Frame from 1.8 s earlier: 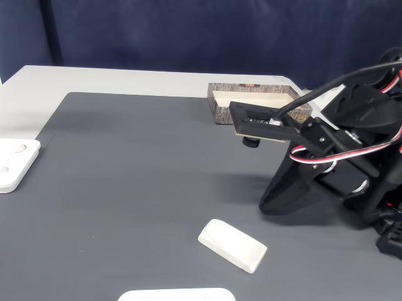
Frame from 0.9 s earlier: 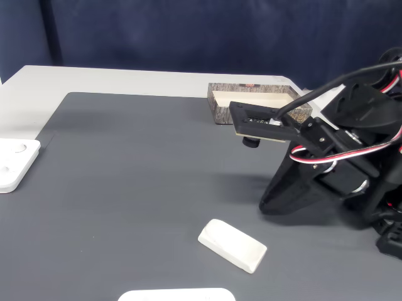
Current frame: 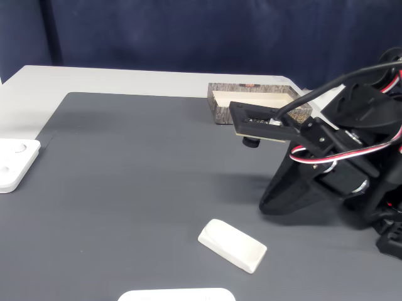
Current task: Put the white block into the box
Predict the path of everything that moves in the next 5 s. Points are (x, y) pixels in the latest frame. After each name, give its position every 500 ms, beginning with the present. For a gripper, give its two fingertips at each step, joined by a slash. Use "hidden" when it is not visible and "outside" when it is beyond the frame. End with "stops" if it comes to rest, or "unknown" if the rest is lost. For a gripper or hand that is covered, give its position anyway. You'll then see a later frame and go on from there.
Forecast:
gripper: (265, 212)/(265, 211) (269, 219)/(269, 219) (262, 220)/(262, 219) (236, 235)/(236, 235) (247, 237)/(247, 237) (242, 226)/(242, 225) (245, 227)/(232, 219) (243, 226)/(220, 210) (246, 227)/(216, 206) (240, 234)/(211, 213) (242, 237)/(209, 216)

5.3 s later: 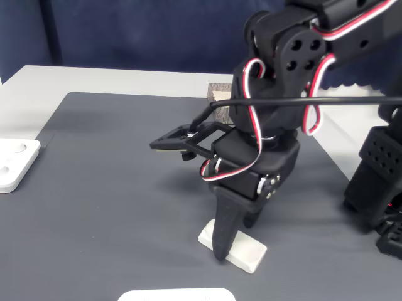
white block: (232, 246) (232, 246) (232, 246) (232, 246) (232, 246) (234, 238) (238, 206) (244, 155) (249, 105) (252, 82) (254, 79)
gripper: (242, 237)/(208, 216) (246, 241)/(212, 222) (238, 244)/(207, 224) (237, 245)/(208, 226) (228, 246)/(210, 232) (227, 247)/(213, 235) (232, 204)/(220, 193) (225, 131)/(226, 123) (237, 85)/(247, 84) (238, 79)/(247, 80) (242, 66)/(249, 72)

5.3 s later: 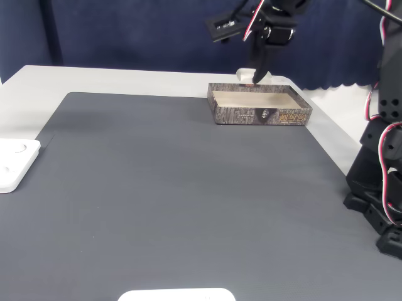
white block: (254, 77) (249, 94) (245, 103) (244, 103) (244, 104) (243, 105) (243, 106) (243, 106) hidden hidden (243, 106)
gripper: (244, 65)/(249, 72) (237, 88)/(242, 94) (233, 91)/(238, 97) (233, 91)/(241, 101) (232, 81)/(244, 95) (236, 52)/(251, 66) (213, 88)/(218, 89) (240, 160)/(240, 159) (271, 218)/(271, 218) (273, 218)/(273, 218) (271, 227)/(271, 226)

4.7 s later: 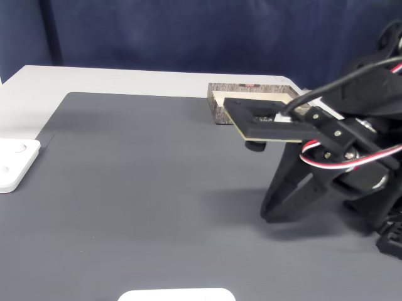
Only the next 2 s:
gripper: (272, 221)/(272, 220) (269, 230)/(269, 229) (258, 217)/(258, 217) (263, 216)/(262, 215) (268, 218)/(267, 217)

